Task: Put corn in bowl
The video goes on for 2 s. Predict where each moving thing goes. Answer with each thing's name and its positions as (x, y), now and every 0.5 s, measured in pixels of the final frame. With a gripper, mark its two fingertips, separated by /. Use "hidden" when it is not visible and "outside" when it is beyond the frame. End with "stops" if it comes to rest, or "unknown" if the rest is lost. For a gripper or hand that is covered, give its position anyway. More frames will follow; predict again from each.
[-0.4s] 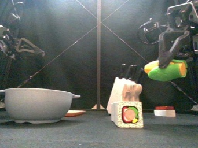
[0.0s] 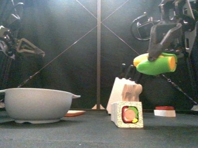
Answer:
toy corn with green husk: (156, 64) (87, 61) (55, 73) hidden hidden
right gripper: (150, 60)/(155, 66) (80, 56)/(90, 66) (47, 69)/(59, 80) (40, 73)/(55, 86) (38, 68)/(54, 82)

